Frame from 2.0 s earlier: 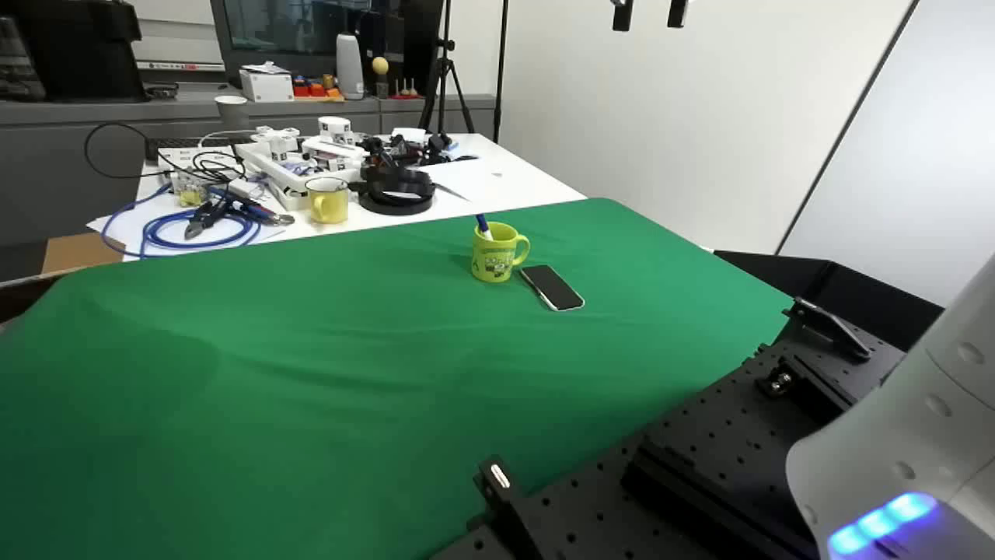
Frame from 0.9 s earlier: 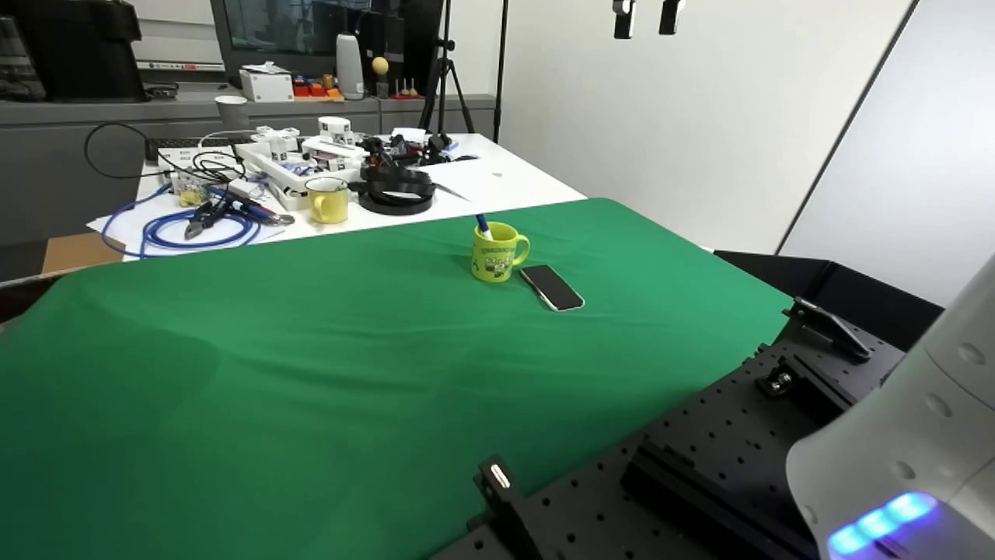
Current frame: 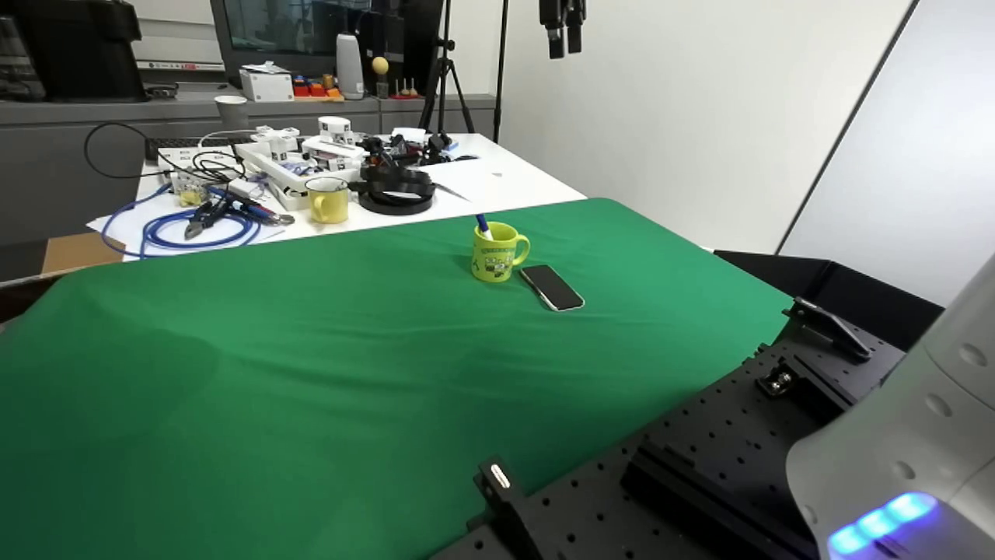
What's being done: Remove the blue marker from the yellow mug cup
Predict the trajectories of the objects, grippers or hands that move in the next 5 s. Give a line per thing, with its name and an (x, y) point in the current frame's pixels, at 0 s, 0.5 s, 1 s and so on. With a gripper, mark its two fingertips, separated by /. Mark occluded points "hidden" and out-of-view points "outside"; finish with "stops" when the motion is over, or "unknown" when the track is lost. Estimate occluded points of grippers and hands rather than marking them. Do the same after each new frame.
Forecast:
gripper: (573, 51)/(557, 57) (572, 48)/(556, 54) (548, 100)/(533, 109) (520, 157)/(503, 169) (508, 185)/(483, 195) (505, 198)/(480, 207) (504, 199)/(479, 208) (504, 203)/(479, 212) (502, 207)/(479, 217) (494, 211)/(471, 222) (488, 214)/(471, 223)

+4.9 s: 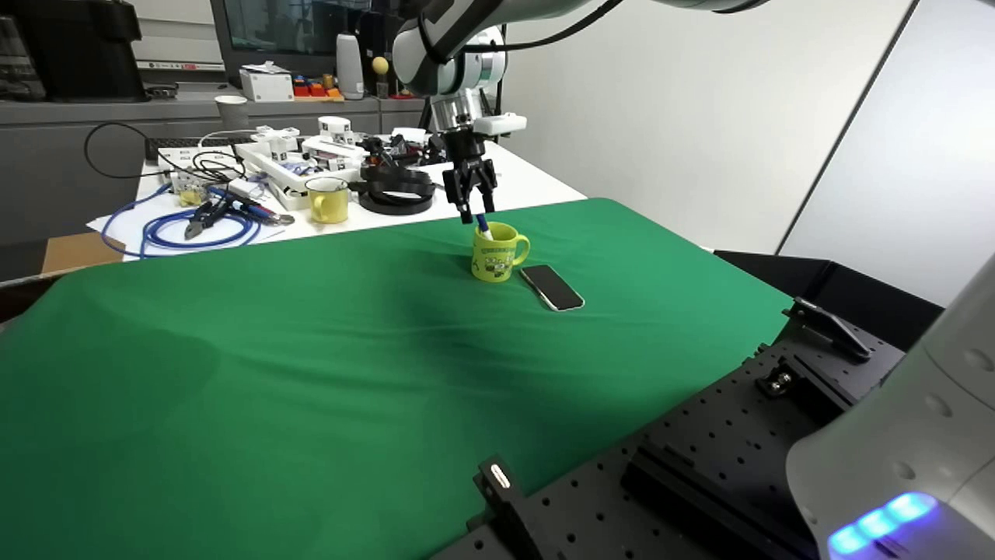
white marker with blue cap: (491, 244) (491, 244) (493, 244) (497, 212) (529, 191) (587, 216) (615, 261) (615, 279) (617, 287) (616, 293) (610, 300)
gripper: (489, 211)/(469, 222) (486, 221)/(476, 227) (485, 222)/(481, 225) (493, 193)/(488, 195) (516, 163)/(511, 165) (575, 193)/(570, 195) (602, 245)/(597, 246) (600, 259)/(595, 261) (603, 268)/(599, 270) (602, 269)/(598, 271) (597, 252)/(582, 256)

